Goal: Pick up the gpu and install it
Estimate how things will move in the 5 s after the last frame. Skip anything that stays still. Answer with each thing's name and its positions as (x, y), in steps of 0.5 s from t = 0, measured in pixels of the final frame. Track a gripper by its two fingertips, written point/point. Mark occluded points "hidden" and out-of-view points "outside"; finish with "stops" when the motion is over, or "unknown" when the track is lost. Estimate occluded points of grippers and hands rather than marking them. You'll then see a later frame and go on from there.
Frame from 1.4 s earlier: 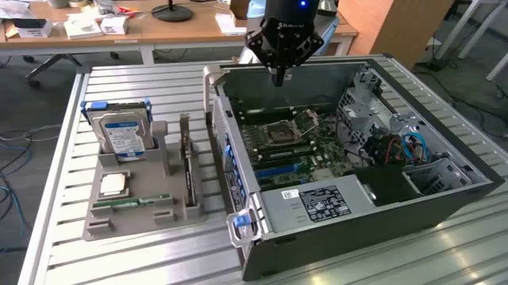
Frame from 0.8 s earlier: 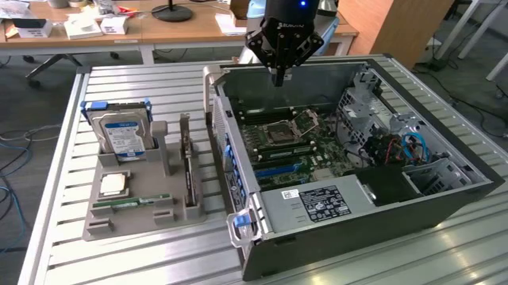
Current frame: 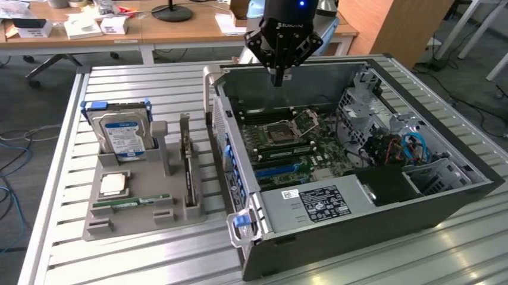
gripper: (276, 82)/(276, 82) (272, 82)/(272, 82) (268, 83)/(268, 83) (262, 83)/(261, 83) (253, 84)/(253, 84) (244, 85)/(243, 85) (235, 86)/(235, 86) (227, 86)/(226, 86) (220, 87)/(219, 87) (213, 87)/(213, 87) (205, 87)/(205, 87)

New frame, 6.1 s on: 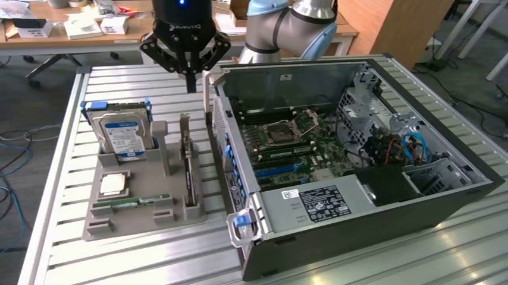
gripper: (193, 89)/(192, 89) (188, 89)/(188, 89) (187, 89)/(186, 89) (186, 89)/(186, 89) (186, 90)/(185, 90) (185, 91)/(185, 91) (185, 93)/(185, 93) (185, 95)/(184, 95) (185, 98)/(184, 98) (184, 101)/(184, 101) (183, 103)/(183, 103)

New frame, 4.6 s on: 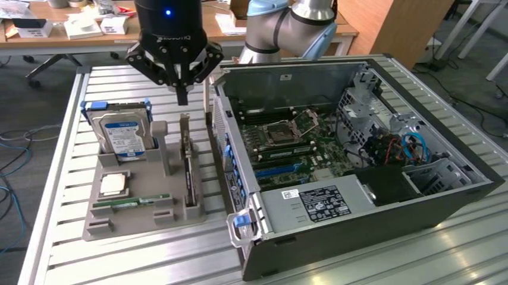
gripper: (184, 101)/(184, 101) (183, 103)/(183, 103) (182, 105)/(182, 105) (181, 107)/(181, 107) (181, 109)/(180, 109) stops

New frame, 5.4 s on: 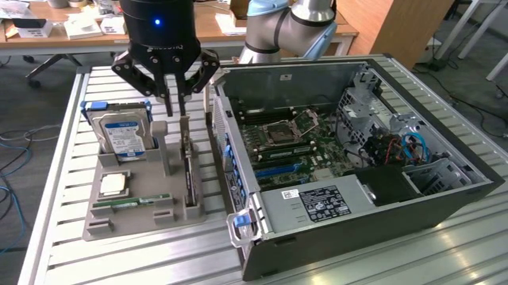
gripper: (181, 111)/(174, 112) (187, 111)/(168, 112) (188, 111)/(167, 112) (189, 114)/(167, 115) (189, 118)/(168, 119) (189, 122)/(169, 123) (190, 126)/(170, 127) (190, 130)/(171, 131) (191, 133)/(171, 135) (191, 136)/(172, 138) (191, 140)/(172, 141)

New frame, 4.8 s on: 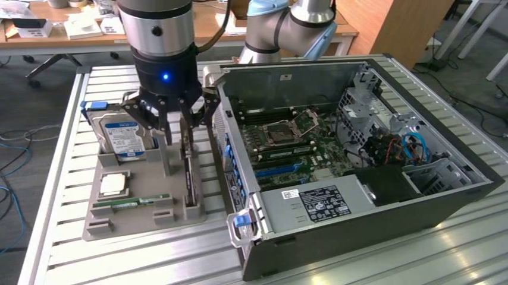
gripper: (191, 138)/(172, 140) (192, 142)/(173, 143) (192, 145)/(173, 147) (192, 148)/(174, 150) (192, 149)/(174, 151) (192, 150)/(174, 151) (193, 150)/(174, 151) (194, 149)/(172, 151) (195, 151)/(173, 154) stops

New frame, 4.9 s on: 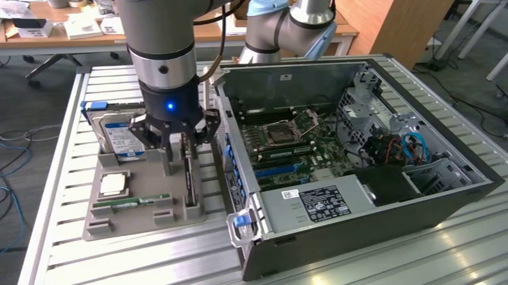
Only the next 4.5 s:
gripper: (195, 154)/(173, 156) (197, 154)/(176, 156) (198, 156)/(177, 158) (198, 159)/(177, 161) (198, 160)/(177, 163) (198, 160)/(177, 163) (198, 162)/(178, 164) (199, 163)/(178, 166) stops

